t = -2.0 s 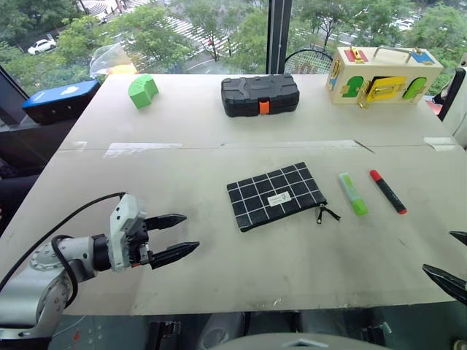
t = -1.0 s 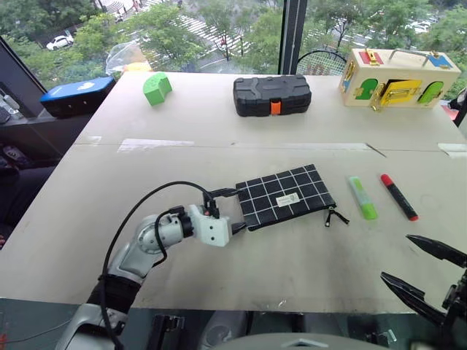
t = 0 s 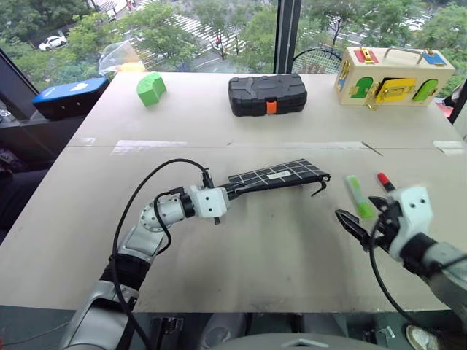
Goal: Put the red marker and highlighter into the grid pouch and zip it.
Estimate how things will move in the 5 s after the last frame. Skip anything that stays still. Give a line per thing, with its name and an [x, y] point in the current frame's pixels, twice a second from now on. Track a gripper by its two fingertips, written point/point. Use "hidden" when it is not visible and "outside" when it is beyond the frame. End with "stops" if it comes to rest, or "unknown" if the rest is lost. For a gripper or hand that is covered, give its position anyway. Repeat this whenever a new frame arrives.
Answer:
black grid-pattern zipper pouch: [279, 177] [282, 182] [283, 182] [283, 183] [283, 183] [287, 185] [284, 186] [283, 184] [279, 187] [283, 184] [286, 180]
green highlighter: [359, 197] [356, 195] hidden hidden [353, 193] [353, 193] [351, 193] hidden [349, 192] [349, 192] hidden
black marker with red cap: [396, 195] [392, 193] [389, 192] stops
left gripper: [247, 184]/[246, 190] [250, 190]/[250, 194] [252, 190]/[251, 195] [255, 186]/[255, 190] [258, 182]/[258, 186] [262, 183]/[262, 187] [256, 188]/[256, 192] [255, 188]/[255, 192] [251, 191]/[251, 196] [253, 189]/[254, 193] [255, 184]/[256, 188]
right gripper: [336, 211]/[368, 198] [313, 189]/[326, 184] [317, 192]/[321, 190] [301, 199]/[305, 197] [288, 202]/[291, 200] [266, 203]/[269, 199] [251, 199]/[254, 196] [240, 205]/[242, 201] [250, 200]/[252, 197] [257, 210]/[262, 201] [288, 196]/[295, 184]

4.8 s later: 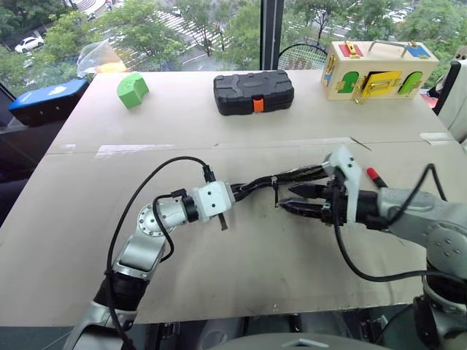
black grid-pattern zipper pouch: [286, 179] [286, 181] [287, 182] [288, 184] [289, 186] [290, 183] [287, 184] [280, 170] [281, 169] [282, 167] [290, 175]
green highlighter: hidden hidden hidden hidden hidden [355, 194] [355, 194] [355, 194] [356, 194] [357, 193] [333, 187]
left gripper: [255, 184]/[255, 188] [255, 184]/[256, 188] [257, 184]/[258, 187] [257, 185]/[258, 189] [258, 186]/[258, 190] [260, 190]/[261, 194] [261, 190]/[262, 193] [247, 175]/[248, 179] [250, 174]/[250, 178] [252, 174]/[253, 177] [258, 179]/[258, 183]
right gripper: [278, 203]/[287, 188] [304, 184]/[306, 179] [304, 187]/[306, 182] [307, 188]/[309, 184] [310, 189]/[312, 185] [269, 194]/[286, 180] [281, 201]/[285, 179] [332, 182]/[356, 152] [345, 195]/[364, 175] [359, 208]/[371, 197] [341, 202]/[350, 190]

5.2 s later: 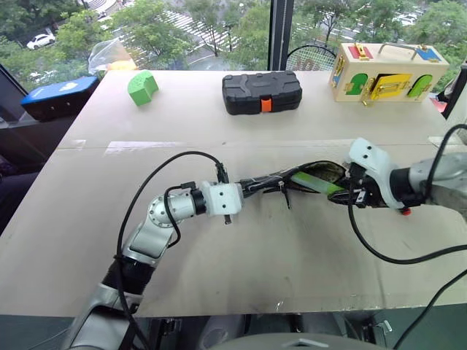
black grid-pattern zipper pouch: [294, 179] [293, 183] [291, 178] [289, 173] [288, 171] [293, 178] [294, 180] [292, 169] stops
green highlighter: [318, 184] [299, 183] [296, 178] [293, 173] [292, 170] [296, 172] hidden [301, 170] hidden hidden hidden
black marker with red cap: [391, 192] [395, 194] [391, 194] [387, 194] [369, 189] [343, 189] hidden hidden hidden hidden hidden
left gripper: [260, 183]/[261, 187] [264, 186]/[264, 190] [263, 183]/[263, 186] [261, 179]/[262, 183] [260, 177]/[261, 181] [266, 180]/[266, 184] [268, 183]/[268, 187] [263, 174]/[263, 177] [264, 173]/[265, 176] stops
right gripper: [328, 197]/[336, 185] [310, 195]/[310, 174] [340, 198]/[344, 182] [370, 200]/[377, 191] [369, 198]/[377, 190] [325, 195]/[330, 187] [296, 189]/[303, 177] [304, 184]/[318, 163] [294, 190]/[310, 172] [283, 196]/[301, 181] [274, 194]/[293, 182]

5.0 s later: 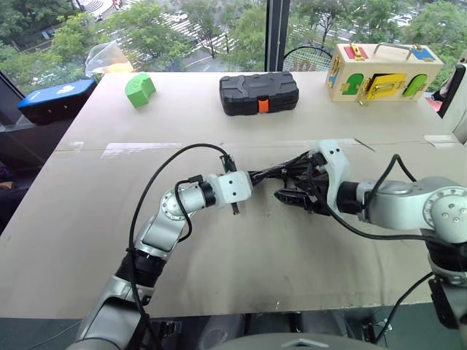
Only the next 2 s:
black grid-pattern zipper pouch: [293, 168] [294, 167] [295, 166] [295, 171] [294, 185]
left gripper: [267, 172]/[268, 176] [267, 172]/[268, 176] [268, 172]/[268, 176] [255, 179]/[258, 185] [198, 200]/[213, 219]
right gripper: [274, 194]/[293, 182] [309, 185]/[321, 177] [343, 177]/[349, 171] [358, 189]/[371, 179] [391, 241]/[422, 211]

